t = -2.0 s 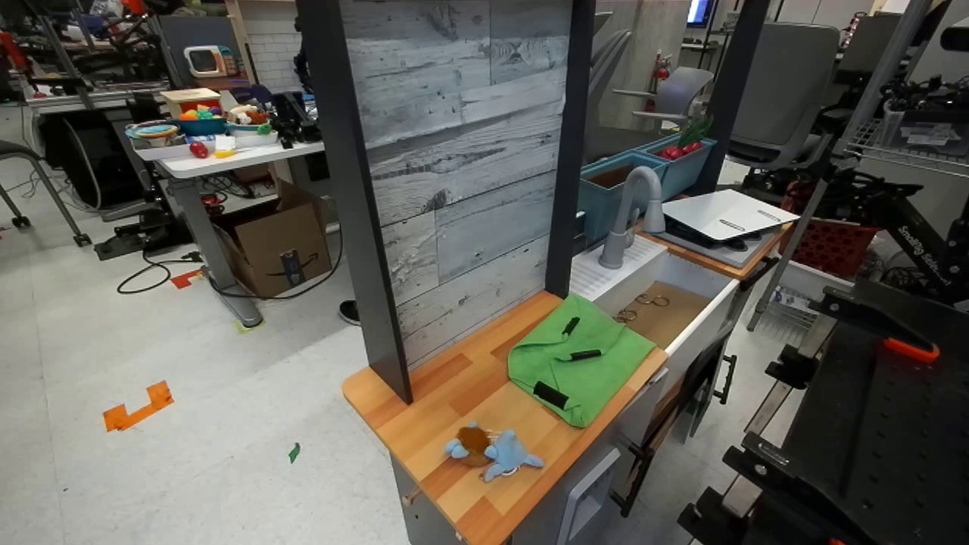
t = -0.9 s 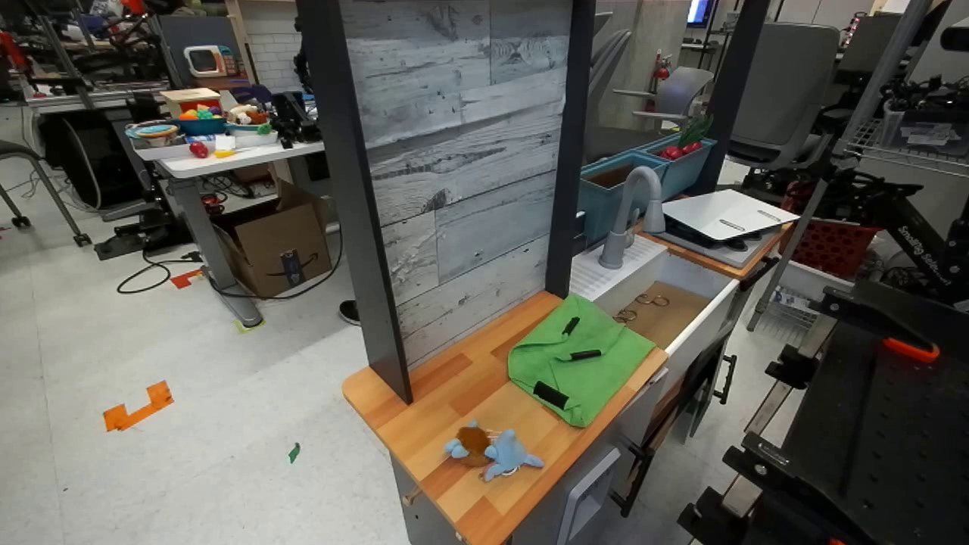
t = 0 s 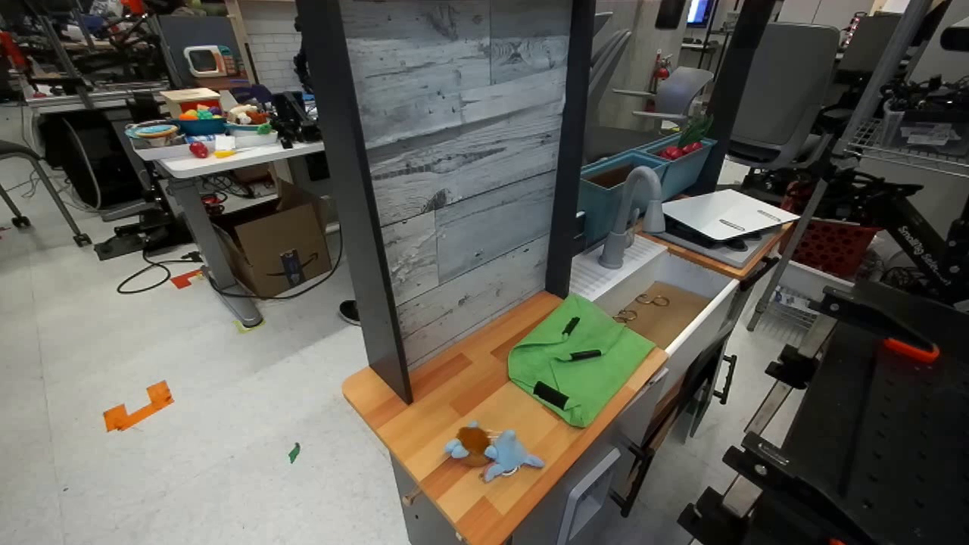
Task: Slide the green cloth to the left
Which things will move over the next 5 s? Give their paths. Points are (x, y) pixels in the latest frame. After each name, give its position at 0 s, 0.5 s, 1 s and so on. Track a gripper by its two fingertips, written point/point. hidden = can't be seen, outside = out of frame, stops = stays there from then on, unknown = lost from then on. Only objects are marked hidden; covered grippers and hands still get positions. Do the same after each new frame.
gripper: (743, 48)/(670, 32) (719, 133)/(647, 132) (709, 206)/(645, 216) (703, 267)/(645, 284) (672, 290)/(618, 308) (640, 310)/(592, 329) (627, 322)/(581, 343) (626, 321)/(580, 341) (625, 323)/(579, 344) (620, 329)/(574, 349) (615, 337)/(570, 358)

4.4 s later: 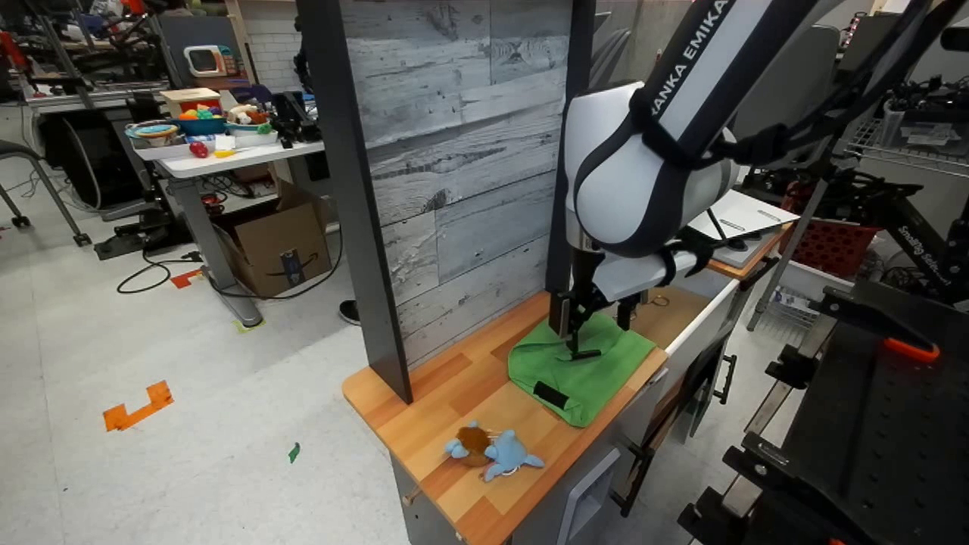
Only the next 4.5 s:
green cloth: (578, 359) (577, 360) (571, 360) (551, 361) (525, 368) (498, 375) (486, 379) (483, 382) (479, 386) (475, 389)
blue and brown plush toy: (494, 451) (494, 451) (494, 451) (494, 451) (494, 451) (491, 452) (488, 453) (484, 457) (479, 463) (474, 469)
gripper: (622, 327)/(575, 348) (616, 336)/(571, 357) (605, 339)/(561, 360) (580, 338)/(536, 359) (552, 352)/(507, 375) (525, 359)/(478, 384) (514, 363)/(467, 389) (515, 363)/(467, 389) (508, 357)/(456, 385) (526, 354)/(470, 383)

